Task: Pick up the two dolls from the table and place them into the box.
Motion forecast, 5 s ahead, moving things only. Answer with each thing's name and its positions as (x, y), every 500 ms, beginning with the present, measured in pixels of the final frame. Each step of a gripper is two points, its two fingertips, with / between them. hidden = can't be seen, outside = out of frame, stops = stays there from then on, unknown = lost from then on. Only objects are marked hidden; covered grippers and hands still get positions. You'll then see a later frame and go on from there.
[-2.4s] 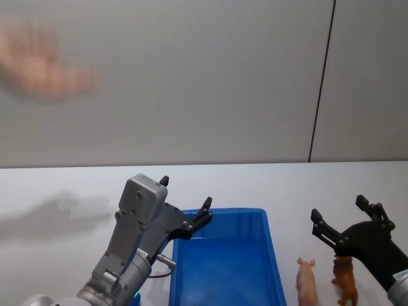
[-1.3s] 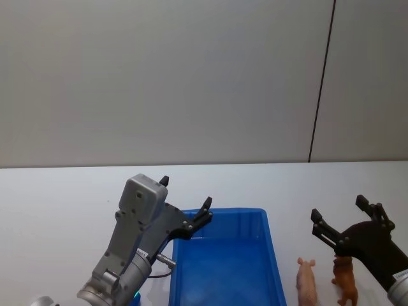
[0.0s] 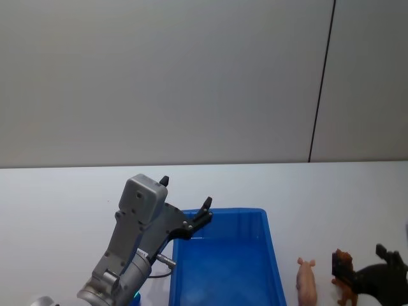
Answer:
brown toy lion: (345, 278) (345, 278) (344, 274) (334, 256) (302, 234) (255, 259) (233, 279) stops
robot's right gripper: (334, 256)/(376, 247) (331, 283)/(367, 274) (338, 292)/(356, 288) (334, 274)/(346, 271) (303, 251)/(315, 246) (248, 244)/(265, 234) (232, 242)/(264, 223) (262, 239)/(300, 222) (292, 259)/(333, 244) (296, 281)/(337, 266) (295, 296)/(325, 283)

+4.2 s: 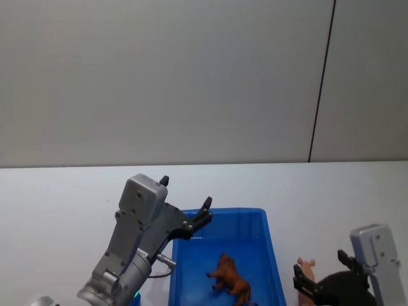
brown toy lion: (231, 279) (231, 279) (231, 279) (231, 279) (228, 279) (221, 280) (214, 281) (210, 281) stops
pink toy pig: (307, 284) (307, 284) (309, 283) (309, 275) (297, 266) (276, 274) (256, 281) (244, 286) stops
robot's left gripper: (166, 179)/(206, 200) (166, 179)/(206, 200) (166, 179)/(206, 200) (166, 179)/(206, 200) (166, 179)/(206, 200) (166, 179)/(206, 200) (166, 179)/(206, 200) (166, 179)/(206, 200) (166, 179)/(206, 200) (148, 189)/(189, 207) (115, 219)/(156, 233)
robot's right gripper: (296, 269)/(337, 254) (294, 288)/(333, 272) (299, 298)/(322, 289) (306, 294)/(321, 288) (287, 268)/(302, 261) (243, 243)/(264, 232) (226, 243)/(263, 224) (265, 239)/(306, 225) (310, 233)/(352, 222) (325, 230)/(368, 220) (330, 229)/(372, 219)

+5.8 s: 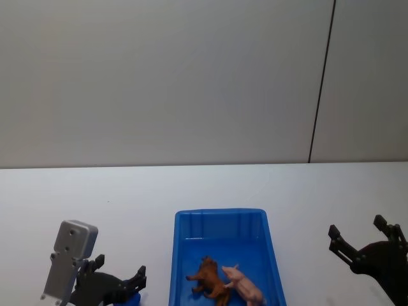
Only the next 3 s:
round blue toy: (127, 295) (125, 294) (123, 293) (127, 279) (142, 247) (165, 247) (194, 270)
robot's left gripper: (101, 258)/(140, 270) (102, 274)/(135, 283) (112, 277)/(128, 281) (117, 271)/(126, 274) (131, 235)/(138, 238) (173, 195)/(181, 199) (193, 172)/(218, 189)

